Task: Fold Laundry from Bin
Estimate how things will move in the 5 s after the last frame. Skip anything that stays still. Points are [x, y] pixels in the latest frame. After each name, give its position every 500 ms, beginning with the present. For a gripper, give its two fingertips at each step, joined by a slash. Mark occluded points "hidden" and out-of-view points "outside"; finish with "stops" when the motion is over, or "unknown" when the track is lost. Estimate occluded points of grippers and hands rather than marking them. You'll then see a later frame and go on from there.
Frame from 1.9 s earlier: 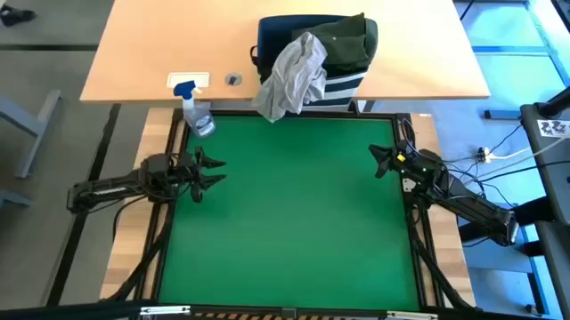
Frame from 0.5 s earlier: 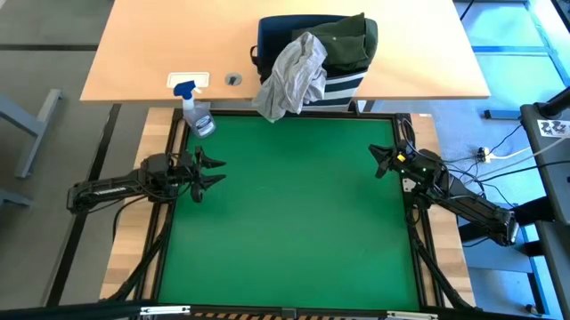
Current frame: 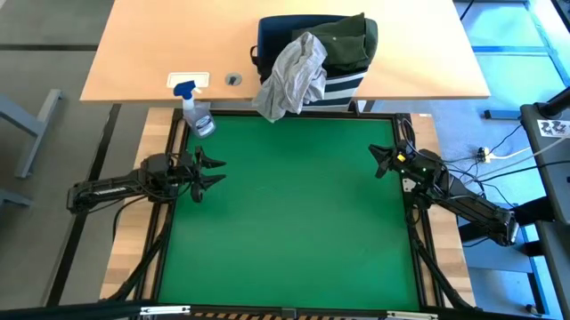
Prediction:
light grey shirt: [292, 76] [292, 76] [292, 76] [292, 76] [292, 76] [292, 76] [292, 76] [292, 76] [289, 84] [271, 119] [254, 155]
robot's left gripper: [226, 165]/[226, 177] [226, 165]/[226, 177] [214, 148]/[215, 161] [201, 131]/[199, 139] [218, 105]/[224, 111] [260, 69]/[270, 74] [294, 63]/[303, 69] [298, 67]/[306, 73] [308, 61]/[309, 62] [285, 62]/[285, 63] [231, 87]/[230, 90]
robot's right gripper: [370, 147]/[371, 146] [370, 144]/[371, 143] [373, 140]/[374, 140] [373, 140]/[373, 140] [374, 137]/[374, 136] [376, 134]/[377, 133] [370, 124]/[372, 123] [357, 129]/[363, 124] [358, 128]/[363, 123] [361, 126]/[364, 119] [341, 140]/[341, 128]

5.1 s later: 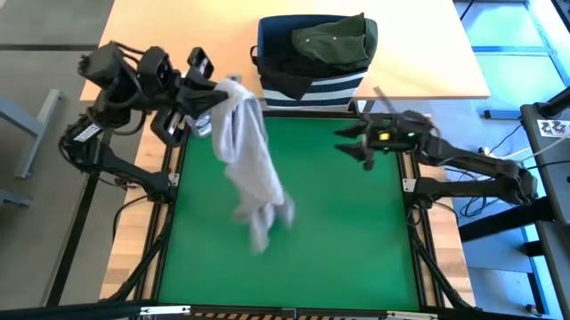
light grey shirt: [250, 162] [254, 155] [258, 151] [261, 157] [263, 163] [265, 168] stops
robot's left gripper: [227, 91]/[226, 93] [238, 79]/[239, 81] [261, 128]/[264, 135] [240, 171]/[245, 177] [234, 184]/[241, 187] [246, 181]/[251, 185] [260, 184]/[260, 184] [257, 196]/[257, 196] [247, 183]/[250, 186] [249, 189]/[253, 193] [250, 184]/[251, 186]
robot's right gripper: [332, 147]/[331, 135] [308, 187]/[308, 179] [310, 189]/[311, 182] [311, 184]/[313, 176] [311, 181]/[314, 173] [311, 179]/[314, 171] [305, 172]/[308, 164] [292, 178]/[294, 170] [288, 185]/[290, 177] stops

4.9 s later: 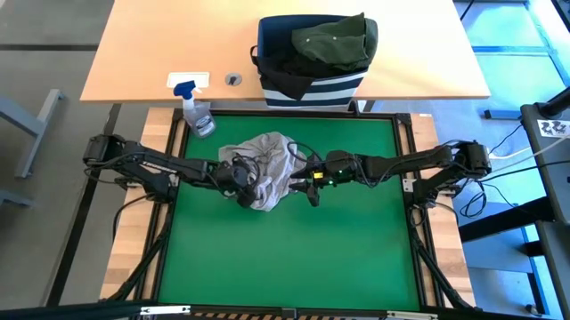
light grey shirt: [265, 169] [263, 172] [262, 206] [262, 206] [262, 206] [266, 203] [267, 202] [268, 202] [271, 196] [273, 191] [286, 186]
robot's left gripper: [249, 183]/[252, 187] [255, 195]/[255, 195] [247, 202]/[247, 202] [248, 200]/[248, 200] [249, 200]/[249, 200] [254, 194]/[254, 194] [260, 159]/[260, 159] [274, 146]/[274, 146] [275, 131]/[275, 131] [275, 132]/[275, 132] [269, 125]/[269, 125]
robot's right gripper: [288, 185]/[290, 177] [288, 184]/[290, 176] [279, 185]/[280, 176] [276, 191]/[278, 182] [280, 181]/[281, 178] [312, 159]/[312, 159] [333, 153]/[334, 152] [284, 180]/[285, 169] [275, 184]/[280, 176] [273, 172]/[279, 164] [289, 164]/[289, 163]

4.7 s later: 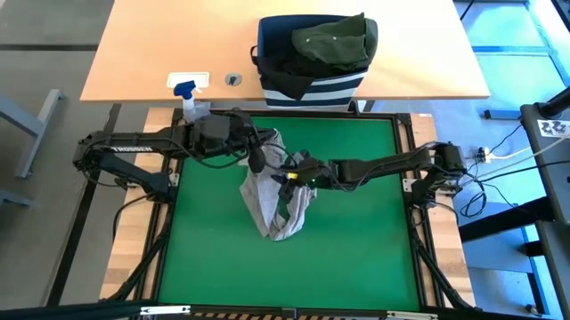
light grey shirt: [274, 188] [295, 184] [316, 184] [317, 189] [316, 195] [305, 203] [302, 218] [306, 231] [306, 231] [306, 230] [303, 225]
robot's left gripper: [276, 131]/[276, 131] [264, 121]/[264, 121] [266, 125]/[266, 125] [261, 128]/[263, 135] [274, 150]/[275, 160] [278, 153]/[279, 163] [287, 167]/[287, 177] [299, 187]/[298, 197] [312, 184]/[311, 194] [310, 186]/[310, 186] [282, 158]/[282, 158]
robot's right gripper: [272, 174]/[276, 167] [315, 155]/[315, 155] [337, 151]/[337, 151] [336, 152]/[336, 151] [315, 157]/[315, 157] [299, 161]/[299, 160] [328, 183]/[327, 183] [327, 184]/[327, 183] [327, 183]/[327, 183] [326, 182]/[326, 181] [318, 175]/[318, 175]

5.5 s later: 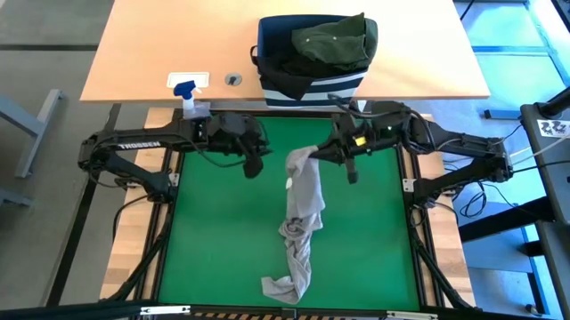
light grey shirt: [299, 218] [296, 220] [294, 222] [293, 222] [293, 224] [290, 223] [281, 218] [282, 218] [281, 218] [283, 218] [278, 223]
robot's left gripper: [270, 146]/[272, 153] [238, 158]/[241, 166] [255, 183]/[257, 190] [271, 190]/[274, 197] [281, 187]/[284, 194] [267, 197]/[267, 197] [225, 173]/[225, 173] [245, 176]/[247, 183] [259, 176]/[262, 182] [266, 189]/[266, 189] [248, 183]/[248, 183]
robot's right gripper: [308, 153]/[308, 153] [274, 166]/[274, 165] [283, 175]/[286, 164] [308, 177]/[314, 164] [293, 186]/[300, 172] [313, 173]/[320, 158] [295, 184]/[301, 171] [302, 186]/[306, 172] [313, 187]/[316, 171] [313, 188]/[316, 172] [294, 179]/[298, 163]

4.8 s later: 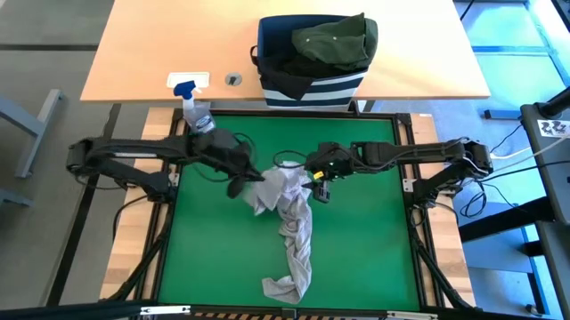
light grey shirt: [287, 220] [264, 228] [268, 226] [261, 209] [256, 197] [255, 194] [266, 182] [295, 153] [290, 136] [276, 125] [277, 166]
robot's left gripper: [263, 179]/[263, 179] [244, 183]/[244, 183] [246, 180]/[246, 181] [240, 165]/[240, 166] [240, 152]/[240, 153] [241, 152]/[241, 153] [240, 149]/[240, 150] [231, 120]/[232, 121] [222, 103]/[222, 104] [216, 91]/[216, 92] [237, 182]/[237, 183]
robot's right gripper: [301, 185]/[304, 169] [282, 186]/[284, 170] [266, 192]/[267, 183] [296, 151]/[296, 151] [306, 145]/[307, 140] [271, 171]/[273, 156] [292, 142]/[292, 141] [335, 121]/[335, 121] [329, 113]/[329, 112] [319, 77]/[320, 76] [313, 187]/[313, 186]

